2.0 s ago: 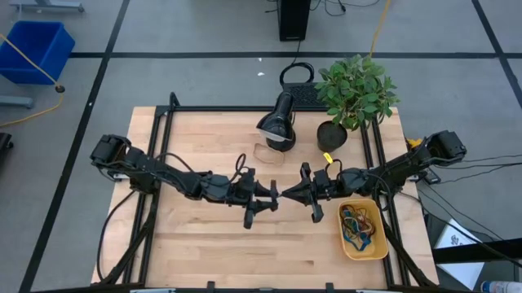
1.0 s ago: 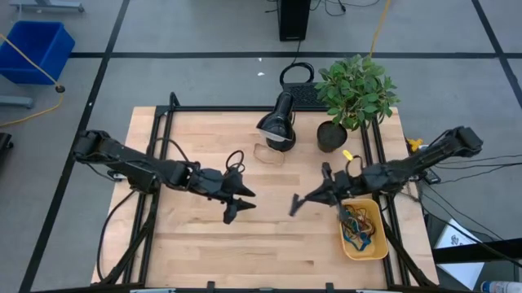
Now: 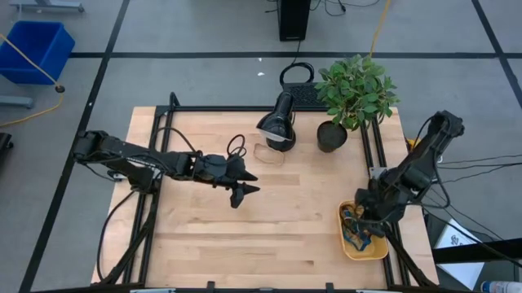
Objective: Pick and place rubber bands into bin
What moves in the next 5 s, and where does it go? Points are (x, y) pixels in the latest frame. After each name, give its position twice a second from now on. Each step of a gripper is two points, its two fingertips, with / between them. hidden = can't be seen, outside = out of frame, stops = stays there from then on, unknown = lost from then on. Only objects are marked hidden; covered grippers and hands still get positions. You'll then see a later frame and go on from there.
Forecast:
robot's left gripper: (258, 179)/(260, 189) (258, 179)/(260, 188) (258, 179)/(260, 188) (259, 176)/(261, 187) (258, 157)/(261, 169) (260, 149)/(261, 159) (259, 150)/(259, 160) (261, 154)/(261, 164) (261, 154)/(261, 163) (256, 157)/(257, 167) (256, 153)/(256, 163)
robot's right gripper: (359, 225)/(359, 225) (358, 220)/(358, 219) (357, 222)/(358, 218) (354, 224)/(356, 215) (345, 213)/(347, 205) (338, 202)/(340, 195) (334, 195)/(338, 188) (333, 190)/(337, 183) stops

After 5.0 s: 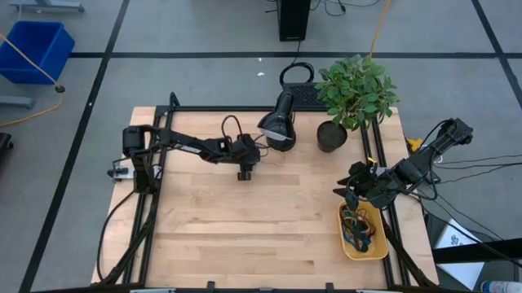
beige rubber band: (268, 155) (268, 155) (266, 156) (264, 158) (263, 166) (268, 179) (272, 192) (275, 200) (275, 197) (277, 192) (278, 187)
robot's left gripper: (256, 153)/(256, 163) (256, 154)/(256, 163) (256, 154)/(257, 163) (257, 162)/(257, 163) (251, 172)/(251, 172) (262, 201)/(262, 202) (279, 195)/(279, 195) (280, 192)/(280, 193) (280, 191)/(280, 192) (280, 188)/(280, 189) (281, 182)/(281, 182)
robot's right gripper: (333, 190)/(337, 183) (333, 190)/(337, 183) (333, 190)/(337, 183) (333, 190)/(337, 183) (334, 190)/(337, 183) (333, 191)/(336, 183) (322, 195)/(322, 184) (302, 190)/(303, 179) (278, 190)/(279, 179) (275, 197)/(275, 187) (275, 198)/(274, 188)

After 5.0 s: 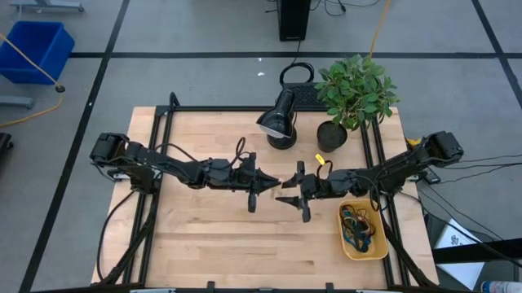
beige rubber band: (278, 187) (278, 186) (277, 184) (285, 185) (315, 198) (351, 223) (355, 239) (352, 231) (353, 231) stops
robot's left gripper: (281, 182)/(281, 182) (281, 181)/(281, 183) (280, 176)/(281, 181) (270, 170)/(271, 184) (261, 171)/(263, 184) (261, 171)/(263, 184) (261, 171)/(263, 184) (261, 171)/(263, 184) (261, 171)/(263, 184) (261, 172)/(263, 186) (249, 163)/(251, 177)
robot's right gripper: (275, 198)/(274, 188) (275, 193)/(275, 192) (275, 193)/(275, 192) (285, 188)/(285, 188) (318, 203)/(318, 203) (352, 234)/(352, 234) (362, 245)/(362, 245) (357, 226)/(357, 226) (357, 225)/(359, 221) (352, 222)/(354, 214) (342, 210)/(339, 201)

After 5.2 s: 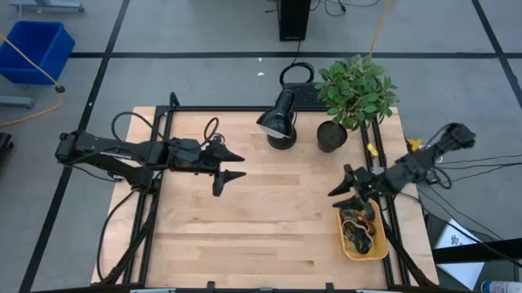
robot's left gripper: (246, 160)/(247, 173) (224, 147)/(225, 162) (201, 141)/(202, 155) (195, 151)/(194, 163) (200, 157)/(199, 169) (204, 161)/(203, 171) stops
robot's right gripper: (334, 206)/(330, 197) (322, 179)/(319, 169) (326, 170)/(323, 160) (329, 172)/(325, 164) (334, 174)/(331, 165) (336, 176)/(333, 167) (331, 174)/(329, 166) stops

